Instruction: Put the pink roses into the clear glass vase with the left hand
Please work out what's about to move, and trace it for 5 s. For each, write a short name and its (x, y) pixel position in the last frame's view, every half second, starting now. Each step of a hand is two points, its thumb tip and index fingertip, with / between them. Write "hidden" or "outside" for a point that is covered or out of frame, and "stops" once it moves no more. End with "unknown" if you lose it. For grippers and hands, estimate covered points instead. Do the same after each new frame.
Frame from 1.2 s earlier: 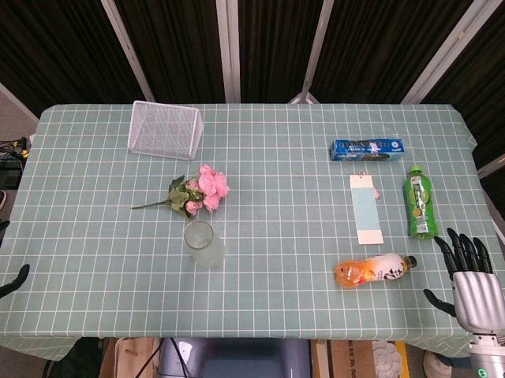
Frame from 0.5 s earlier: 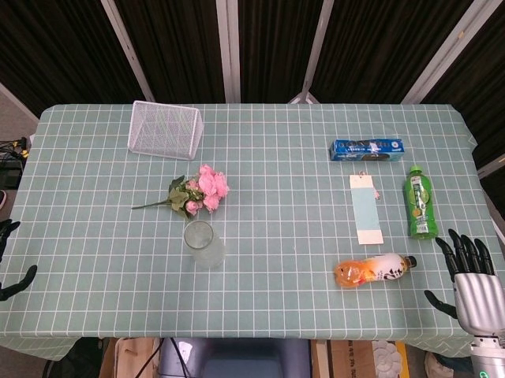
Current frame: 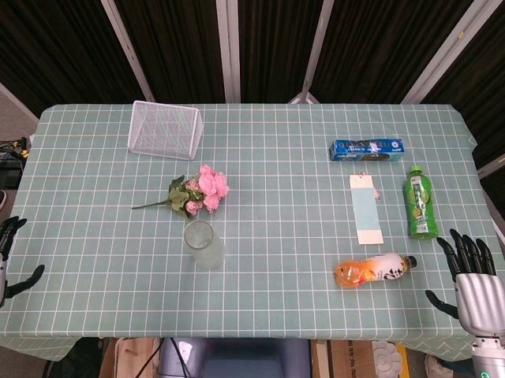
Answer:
pink rose bouquet: (193, 193) (193, 193) (193, 193) (193, 193) (196, 194) (196, 191) (182, 168) (171, 145) (187, 165) (201, 184) (205, 204)
left robot hand: (43, 265)/(26, 220) (84, 237)/(77, 187) (159, 224)/(159, 174) (183, 220)/(184, 175) (199, 215)/(200, 177) (201, 205)/(200, 174) (186, 186)/(182, 154) (175, 178)/(174, 146) (193, 204)/(189, 166) (202, 220)/(200, 185) (201, 237)/(203, 201)

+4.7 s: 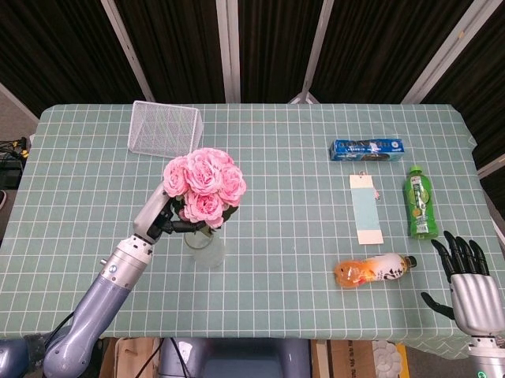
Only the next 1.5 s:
pink rose bouquet: (204, 191) (205, 213) (207, 216) (210, 218)
left robot hand: (204, 224)/(202, 191) (198, 245)/(204, 208) (202, 252)/(202, 199) (180, 252)/(189, 183)

